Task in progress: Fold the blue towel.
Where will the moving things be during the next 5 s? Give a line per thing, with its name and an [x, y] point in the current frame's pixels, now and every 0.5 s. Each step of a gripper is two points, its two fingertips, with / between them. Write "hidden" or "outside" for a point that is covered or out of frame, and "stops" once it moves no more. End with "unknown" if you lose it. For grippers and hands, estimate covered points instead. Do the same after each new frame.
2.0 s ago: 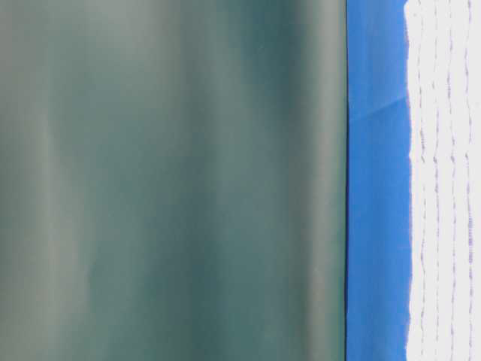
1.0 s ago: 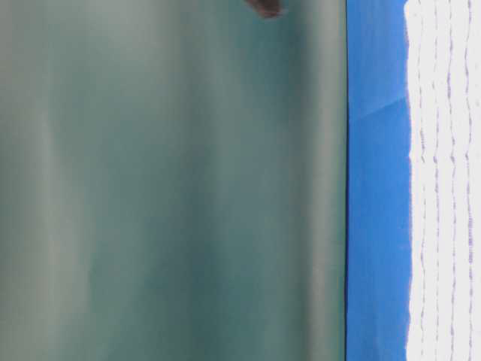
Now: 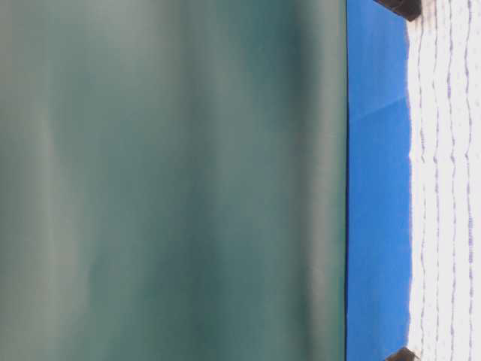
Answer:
white towel with blue stripes: [446, 180] [446, 180] [441, 185] [430, 183] [417, 180] hidden hidden hidden hidden hidden hidden
left gripper: [417, 357]/[406, 348] [416, 352]/[410, 348] [379, 348]/[372, 344] outside outside outside outside outside outside outside outside
right gripper: [411, 20]/[419, 14] [408, 20]/[416, 14] [395, 23]/[402, 17] [377, 15]/[384, 10] [360, 2]/[365, 0] outside outside outside outside outside outside

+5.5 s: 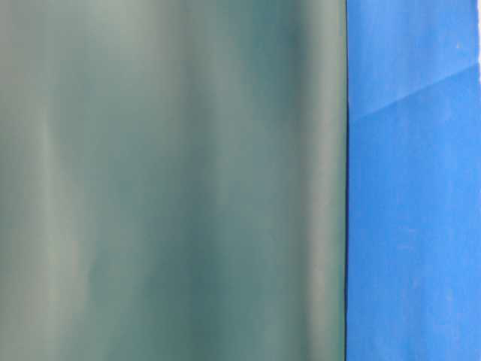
white towel with blue stripes: [479, 38] [449, 167] [406, 183] [391, 175] [378, 121] [379, 55] [383, 45] [405, 92] [407, 139] [419, 181] [434, 188]
left gripper: outside outside outside outside [303, 132]/[292, 124] [323, 23]/[308, 21] [356, 0]/[341, 0] [426, 37]/[409, 34] [458, 86]/[442, 80] [441, 164]/[422, 146] [379, 265]/[360, 237]
right gripper: outside outside outside [298, 24]/[306, 18] [264, 56]/[271, 50] [255, 63]/[261, 58] [273, 83]/[279, 78] [298, 136]/[304, 131] [312, 177]/[318, 172] [317, 191]/[323, 186] [306, 174]/[312, 168]

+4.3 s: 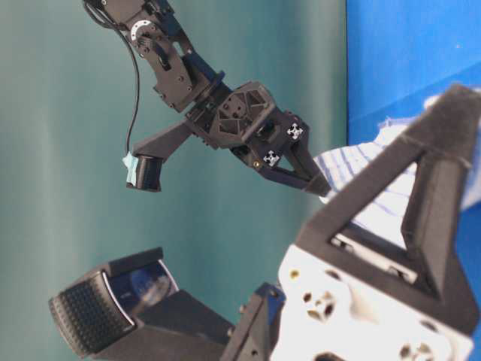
white towel with blue stripes: [410, 177] [434, 188] [434, 188] [434, 188] [434, 188] [434, 188] [431, 187] [427, 185] [408, 179] [384, 176] [397, 173]
left gripper: [475, 93]/[458, 86] [391, 267]/[370, 234] [361, 262]/[345, 241] [331, 258]/[319, 248] [342, 243]/[332, 239] [381, 231]/[373, 227] [394, 225]/[388, 221] [391, 224]/[385, 220] [354, 223]/[347, 219] [303, 220]/[294, 215] [353, 244]/[341, 238]
right gripper: [324, 196]/[329, 190] [308, 185]/[314, 179] [303, 158]/[309, 152] [298, 130]/[305, 125] [330, 131]/[338, 125] [376, 143]/[383, 138] [389, 144]/[395, 138] [382, 140]/[388, 135] [344, 134]/[350, 129] [288, 126]/[296, 120] [342, 97]/[352, 90]

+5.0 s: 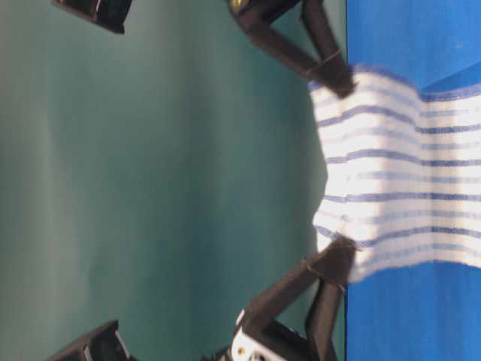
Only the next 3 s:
white towel with blue stripes: [397, 173] [430, 171] [464, 169] [465, 175] [466, 180] stops
left gripper: [353, 244]/[341, 238] [417, 261]/[402, 255] [479, 277]/[462, 271] [380, 306]/[362, 299] [279, 334]/[262, 327] outside outside
right gripper: [343, 96]/[352, 89] [412, 87]/[417, 77] [479, 77]/[479, 64] [377, 57]/[384, 47] [273, 37]/[286, 30] outside outside

